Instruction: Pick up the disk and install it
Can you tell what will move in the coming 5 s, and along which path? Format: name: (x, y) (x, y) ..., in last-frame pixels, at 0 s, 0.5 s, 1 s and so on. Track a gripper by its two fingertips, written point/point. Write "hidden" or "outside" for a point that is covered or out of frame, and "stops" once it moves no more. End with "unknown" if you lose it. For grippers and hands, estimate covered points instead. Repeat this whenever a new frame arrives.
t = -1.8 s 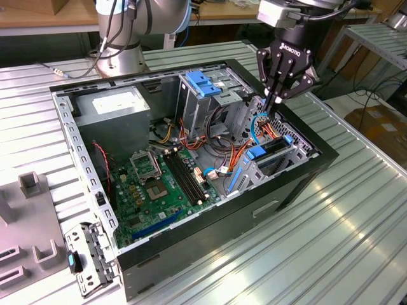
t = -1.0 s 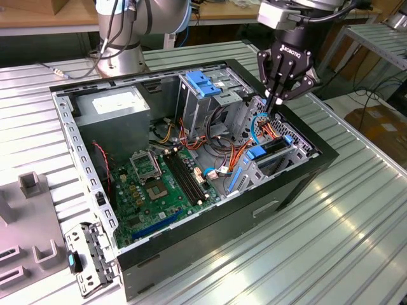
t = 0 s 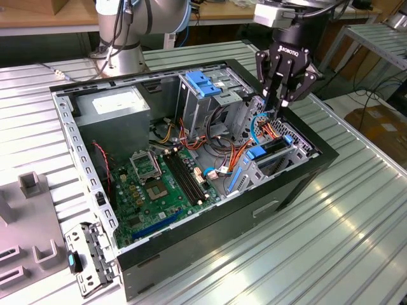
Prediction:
gripper: (271, 110)/(277, 114) (268, 109)/(279, 115) (269, 111)/(280, 117) (269, 113)/(280, 120) (269, 115)/(280, 121) (273, 119)/(275, 120) (274, 120)/(276, 122) (271, 121)/(273, 122) (271, 123)/(273, 125) (275, 129)/(277, 131) (274, 132)/(276, 134)

